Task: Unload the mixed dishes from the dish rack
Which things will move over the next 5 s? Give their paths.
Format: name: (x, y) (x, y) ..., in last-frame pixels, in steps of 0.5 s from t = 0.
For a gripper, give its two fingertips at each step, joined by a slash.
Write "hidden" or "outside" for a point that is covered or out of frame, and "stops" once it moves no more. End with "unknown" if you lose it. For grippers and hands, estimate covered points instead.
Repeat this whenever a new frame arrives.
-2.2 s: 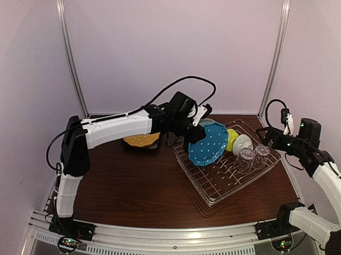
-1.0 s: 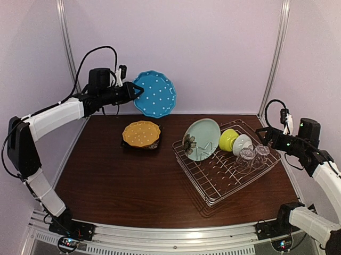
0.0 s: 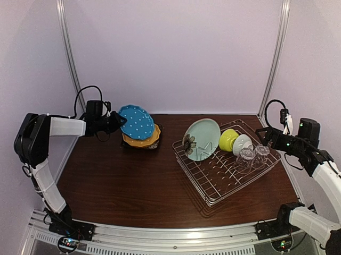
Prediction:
blue polka-dot plate: (136, 122) (136, 125) (137, 127) (137, 128) (136, 130) (136, 131) (140, 131) stops
robot's left gripper: (124, 122)/(126, 120) (125, 126)/(127, 124) (125, 127)/(127, 125) (124, 127)/(128, 123) (120, 129)/(127, 124) (118, 131)/(126, 126) (115, 127)/(125, 122) (117, 125)/(126, 120) (120, 129)/(127, 125) (123, 129)/(127, 127) (124, 130)/(125, 130)

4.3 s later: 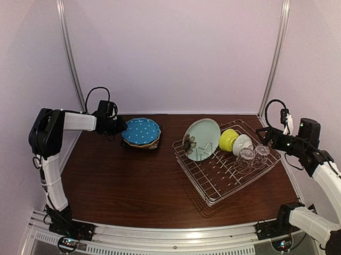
robot's left gripper: (122, 129)/(128, 126) (124, 129)/(126, 128) (124, 131)/(126, 129) (117, 119)/(131, 114) (146, 102)/(162, 106) (181, 112)/(192, 119) (189, 121)/(197, 127) (193, 126)/(197, 129) stops

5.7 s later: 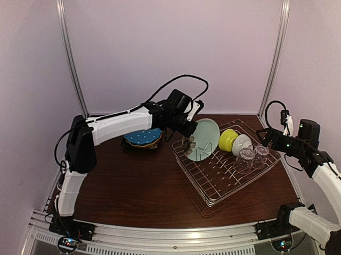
pale green flower plate: (201, 140) (200, 131) (200, 119) (182, 105) (149, 105) (137, 114) (138, 119) (139, 125) stops
robot's left gripper: (193, 127)/(194, 128) (192, 123)/(193, 124) (189, 106)/(191, 106) (167, 90)/(168, 90) (128, 105)/(129, 104) (121, 111)/(122, 110) (124, 119)/(124, 118) (125, 124)/(125, 123) (124, 125)/(126, 122) (121, 125)/(127, 120) (119, 126)/(128, 120)

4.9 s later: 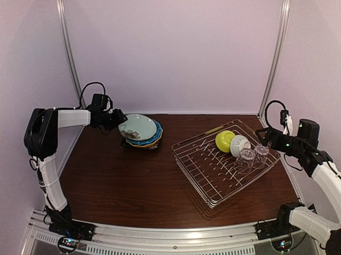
clear drinking glass: (245, 160) (245, 160) (245, 160) (245, 160) (245, 160) (245, 160) (245, 160) (245, 160) (245, 160) (243, 144) (230, 117)
robot's left gripper: (120, 124)/(127, 119) (123, 123)/(133, 118) (122, 123)/(137, 118) (122, 106)/(139, 102) (113, 106)/(130, 100) (112, 100)/(130, 95) (113, 102)/(131, 99) (112, 103)/(131, 101) (113, 103)/(132, 102) (120, 102)/(137, 101) (128, 96)/(142, 99)
robot's right gripper: (256, 132)/(269, 136) (256, 132)/(269, 136) (256, 132)/(269, 137) (254, 134)/(269, 137) (243, 142)/(261, 140) (241, 148)/(260, 146) (239, 153)/(256, 151) (238, 155)/(252, 154) (239, 154)/(252, 153) (242, 132)/(254, 132) (233, 106)/(242, 108)

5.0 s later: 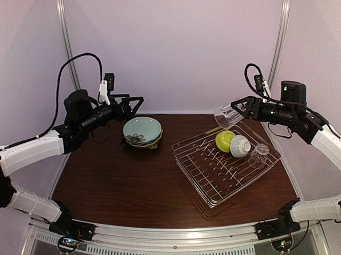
clear drinking glass: (229, 115) (209, 105) (194, 101) (187, 101) (181, 99) (139, 93) (112, 104) (107, 127) (116, 144) (133, 151) (142, 151)
robot's left gripper: (129, 96)/(143, 99) (157, 97)/(167, 110) (178, 101)/(185, 114) (188, 112)/(188, 112) (181, 110)/(181, 110) (143, 99)/(143, 99) (116, 103)/(116, 103) (113, 123)/(113, 123) (118, 143)/(119, 143) (138, 148)/(139, 148) (146, 153)/(147, 153)
robot's right gripper: (232, 105)/(241, 107) (216, 89)/(220, 93) (201, 91)/(204, 95) (199, 90)/(200, 93) (198, 94)/(203, 99) (203, 99)/(210, 103) (203, 102)/(211, 105) (205, 103)/(214, 105) (206, 109)/(216, 111) (211, 109)/(221, 110) (215, 110)/(225, 111)

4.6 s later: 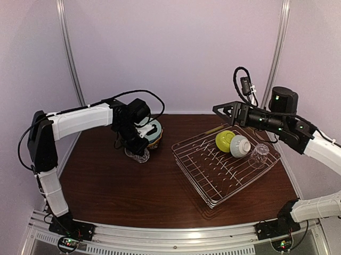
clear drinking glass: (137, 152) (143, 151) (143, 155) (146, 158) stops
clear drinking glass: (259, 156) (259, 156) (259, 156) (259, 156) (259, 156) (259, 156) (259, 156) (259, 156) (259, 156) (258, 153) (256, 132)
robot's left gripper: (141, 154)/(142, 155) (148, 154)/(148, 154) (147, 158)/(148, 158) (148, 159)/(151, 162) (144, 148)/(157, 160) (138, 118)/(155, 129) (133, 114)/(153, 123) (136, 111)/(155, 120) stops
robot's right gripper: (214, 108)/(224, 110) (216, 110)/(226, 112) (217, 109)/(227, 111) (217, 109)/(227, 111) (220, 111)/(232, 113) (239, 124)/(256, 126) (253, 145)/(273, 148) (255, 152)/(274, 155) (252, 152)/(268, 154) (254, 152)/(266, 153) (255, 124)/(268, 127)

